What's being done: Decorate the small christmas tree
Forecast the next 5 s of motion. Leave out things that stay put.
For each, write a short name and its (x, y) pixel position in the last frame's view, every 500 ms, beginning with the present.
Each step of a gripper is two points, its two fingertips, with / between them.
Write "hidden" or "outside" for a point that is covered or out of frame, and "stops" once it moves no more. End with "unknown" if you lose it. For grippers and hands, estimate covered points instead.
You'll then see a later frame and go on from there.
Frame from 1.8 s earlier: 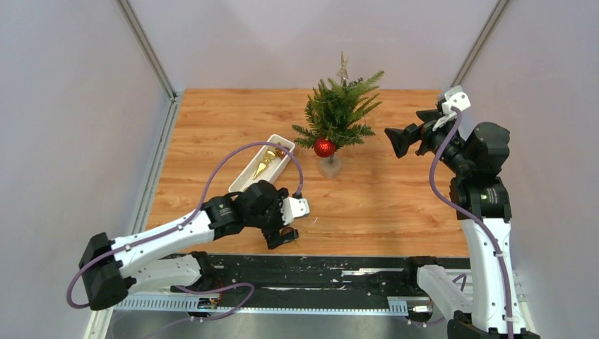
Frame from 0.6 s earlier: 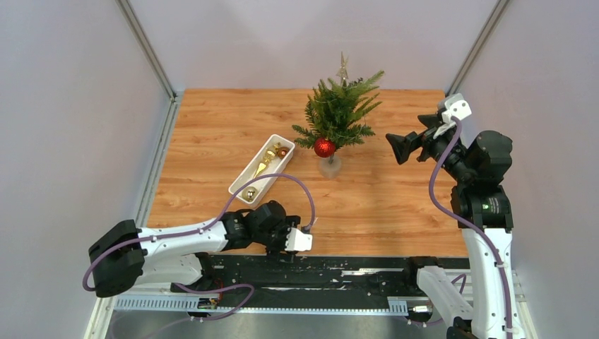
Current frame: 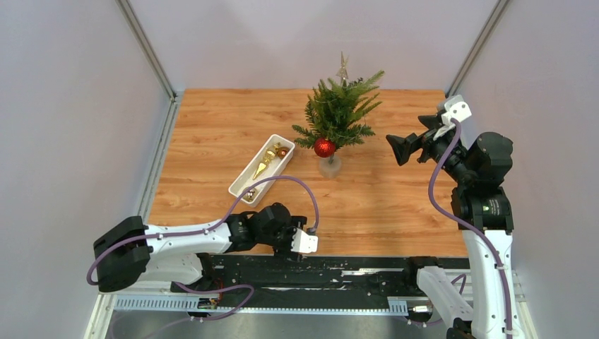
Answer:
robot's left gripper: (301, 229)/(298, 252) (300, 236)/(297, 252) (300, 231)/(298, 245) (318, 166)/(319, 185) (320, 154)/(320, 173) (321, 153)/(320, 172) (320, 152)/(320, 171) (319, 152)/(318, 172) (318, 155)/(317, 175) (316, 166)/(313, 187) (316, 151)/(317, 170)
robot's right gripper: (388, 135)/(418, 117) (387, 135)/(418, 117) (386, 138)/(415, 119) (375, 171)/(393, 138) (368, 178)/(373, 152) (323, 179)/(325, 156) (324, 172)/(324, 166) (333, 168)/(333, 167) (335, 178)/(338, 164) (338, 182)/(339, 157) (332, 175)/(333, 158)

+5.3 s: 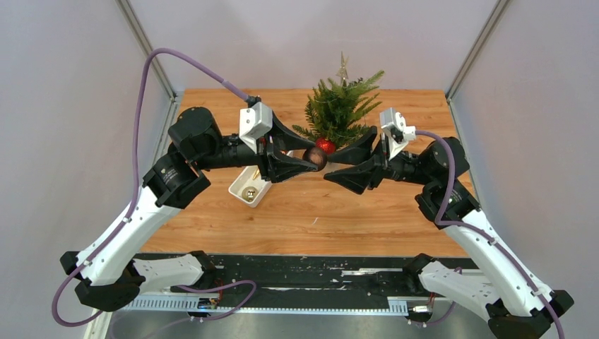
brown ball ornament: (314, 158) (315, 158) (315, 158) (316, 156) (329, 147) (349, 135) (359, 120) (361, 112) (339, 100) (309, 89) (303, 87)
robot's left gripper: (316, 147)/(318, 166) (316, 146)/(319, 165) (316, 146)/(319, 165) (317, 145)/(319, 164) (333, 135)/(336, 152) (349, 130)/(353, 145) (356, 103)/(363, 118) (362, 99)/(370, 113) (341, 94)/(349, 108) (299, 76)/(309, 90) (299, 80)/(306, 92)
robot's right gripper: (324, 174)/(325, 158) (321, 166)/(321, 158) (323, 157)/(323, 157) (326, 155)/(327, 154) (340, 142)/(340, 141) (365, 129)/(365, 129) (380, 104)/(381, 103) (383, 103)/(384, 102) (387, 121)/(387, 120) (382, 131)/(392, 124) (379, 138)/(395, 127)

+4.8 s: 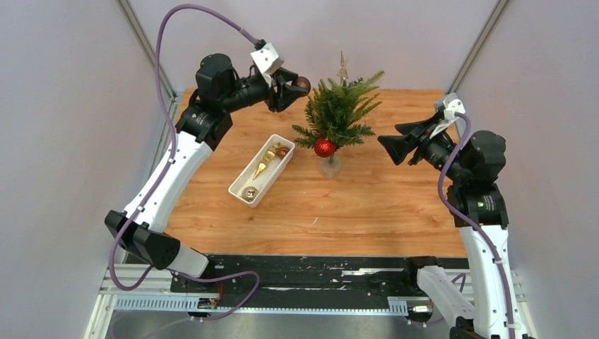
brown ball ornament: (301, 86) (304, 88) (307, 91) (304, 91) (303, 92) (302, 95) (301, 98) (303, 100) (303, 108) (305, 115) (306, 116)
robot's left gripper: (298, 78)/(306, 91) (301, 78)/(307, 91) (303, 82)/(310, 94) (301, 82)/(308, 94) (299, 82)/(306, 94) (299, 86)/(305, 98) (299, 90)/(305, 101) (300, 92)/(306, 105) (303, 101)/(308, 114) (305, 107)/(309, 121) (306, 109)/(310, 124)

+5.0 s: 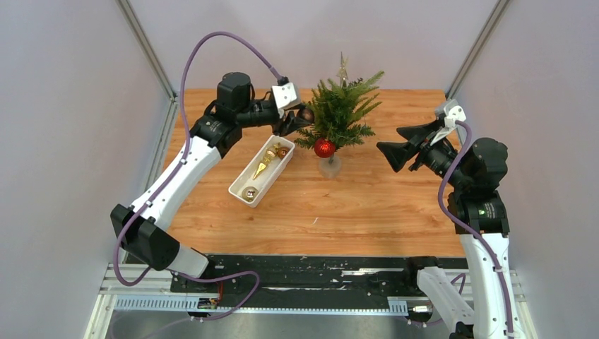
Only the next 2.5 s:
robot's left gripper: (306, 109)/(311, 124) (306, 112)/(308, 128) (309, 119)/(308, 135) (307, 134)/(306, 136) (303, 136)/(302, 142) (287, 122)/(293, 153)

